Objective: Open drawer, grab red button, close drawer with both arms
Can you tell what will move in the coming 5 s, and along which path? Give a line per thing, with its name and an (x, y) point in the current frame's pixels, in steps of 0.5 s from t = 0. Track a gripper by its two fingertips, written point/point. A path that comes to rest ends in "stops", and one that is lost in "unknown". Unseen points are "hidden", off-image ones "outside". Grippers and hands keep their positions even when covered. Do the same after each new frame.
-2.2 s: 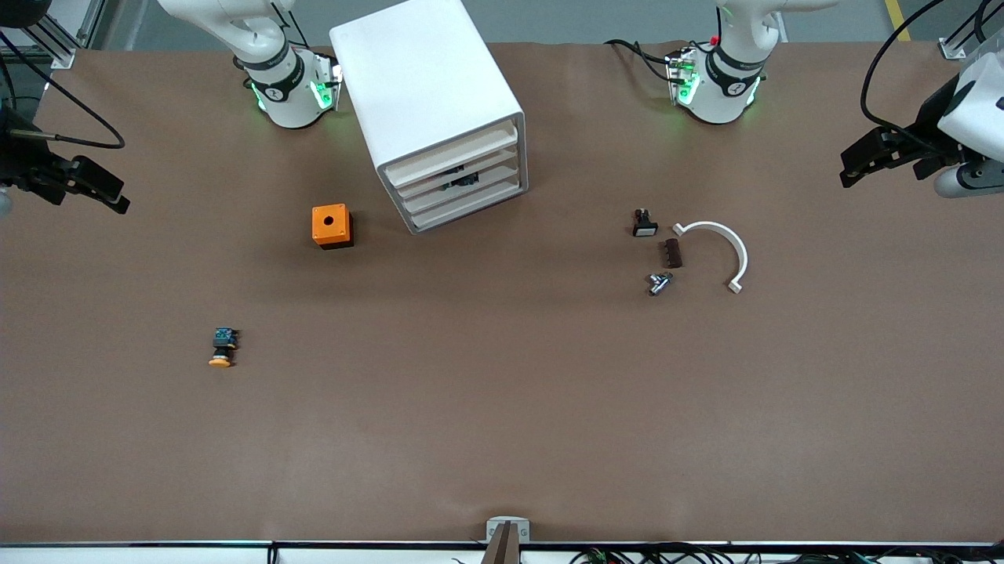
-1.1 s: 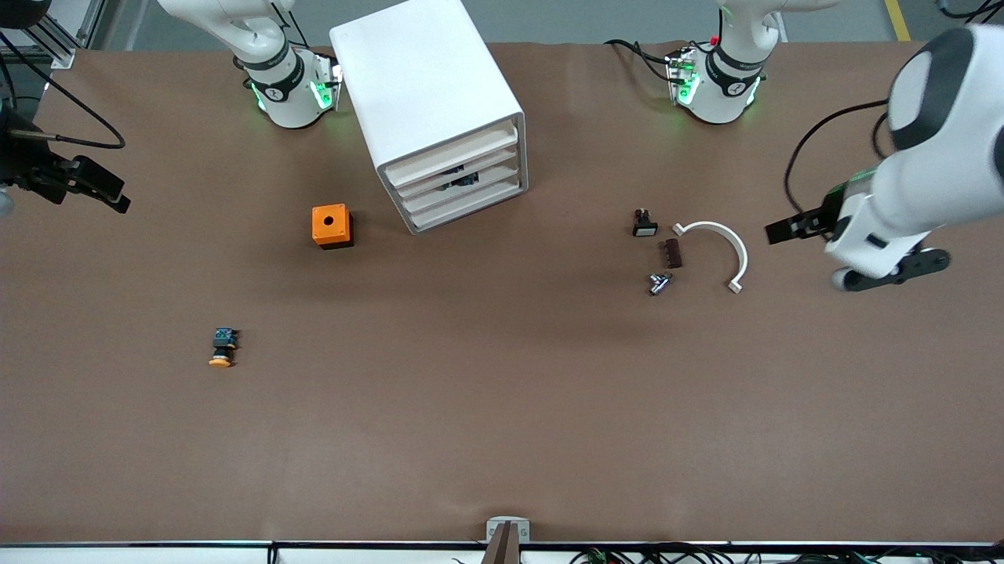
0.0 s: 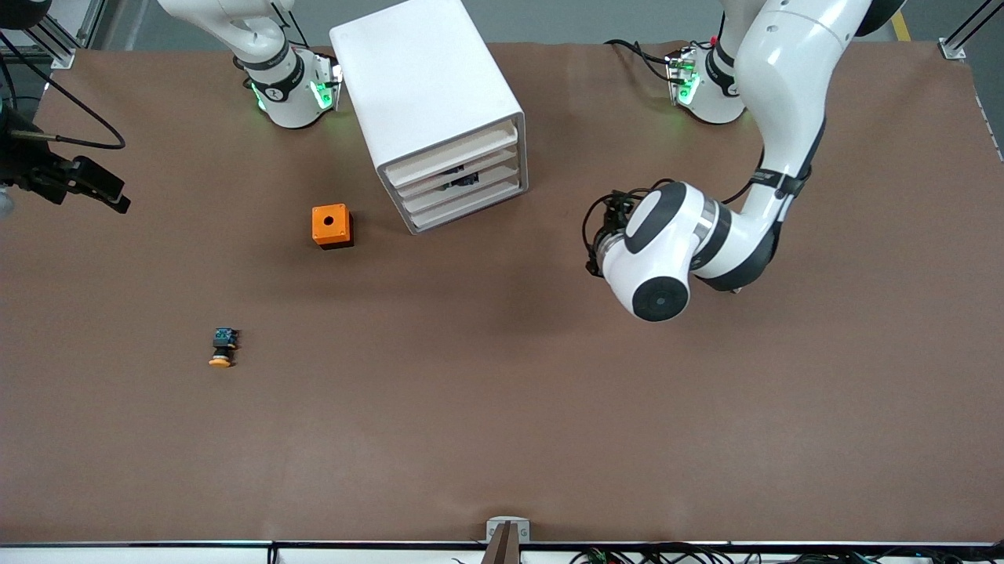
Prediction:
white drawer: (442, 147) (442, 147) (442, 147) (443, 148) (449, 161) (464, 195) stops
red push button: hidden hidden hidden hidden (449, 186) (464, 223) stops
robot's left gripper: (589, 242)/(603, 201) (530, 206)/(529, 176) (505, 192)/(501, 170) (487, 169)/(483, 153) (491, 184)/(490, 180) (504, 233)/(502, 219) (522, 273)/(516, 236) (603, 315)/(599, 271) (664, 329)/(668, 280) (686, 334)/(701, 285) (698, 330)/(723, 285)
robot's right gripper: (65, 199)/(125, 208) (66, 199)/(125, 208) (64, 201)/(124, 209) (65, 202)/(125, 210) (81, 209)/(136, 223) (154, 212)/(195, 238) (261, 205)/(291, 243) (372, 202)/(393, 241) (434, 203)/(453, 241) (453, 201)/(471, 236) (461, 211)/(472, 234)

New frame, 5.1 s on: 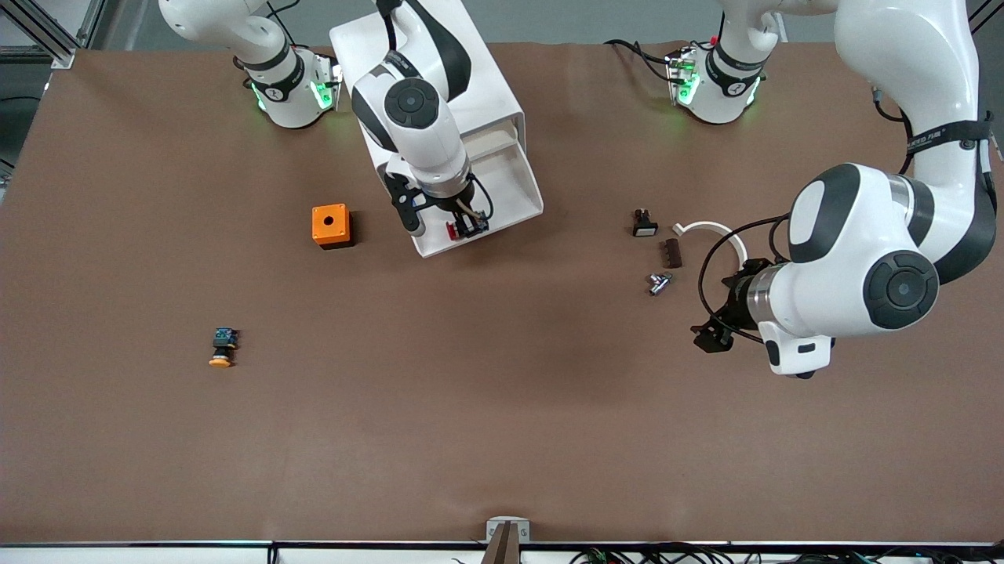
white drawer: (464, 196) (464, 196) (464, 196) (464, 196) (464, 196) (464, 196) (464, 196) (464, 195) (460, 186) (444, 152) (442, 148)
red push button: (464, 224) (467, 227) (441, 245) (377, 275) (313, 298) (264, 328) (252, 345) (263, 348) stops
robot's left gripper: (697, 330)/(725, 286) (699, 325)/(730, 282) (682, 316)/(721, 281) (644, 297)/(686, 266) (605, 281)/(649, 255) (535, 264)/(582, 249) (527, 271)/(573, 259) (498, 262)/(542, 254) (478, 239)/(521, 234) (449, 201)/(491, 197) (443, 190)/(485, 186)
robot's right gripper: (463, 215)/(472, 232) (466, 217)/(475, 232) (444, 231)/(456, 246) (370, 267)/(385, 280) (304, 292)/(322, 300) (251, 323)/(271, 325) (241, 342)/(259, 343) (252, 345)/(270, 345) (241, 347)/(274, 348) (197, 341)/(240, 342) (149, 308)/(199, 307)

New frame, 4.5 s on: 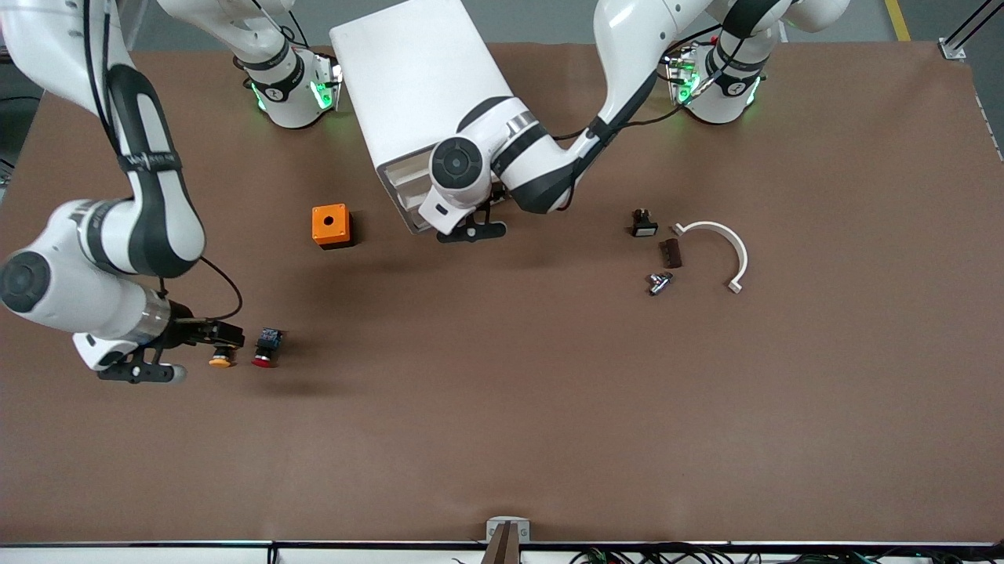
robot's left gripper: (449, 201)/(491, 197) (443, 190)/(485, 186) (516, 275)/(561, 260) (664, 321)/(711, 297) (751, 297)/(808, 276) (793, 294)/(851, 274) (808, 292)/(866, 270) (803, 287)/(862, 267) (851, 259)/(915, 247) (851, 225)/(916, 214) (854, 193)/(919, 182)
robot's right gripper: (197, 341)/(241, 342) (149, 308)/(199, 307) (111, 278)/(166, 277) (87, 249)/(146, 253) (61, 223)/(125, 229) (58, 221)/(122, 227) stops

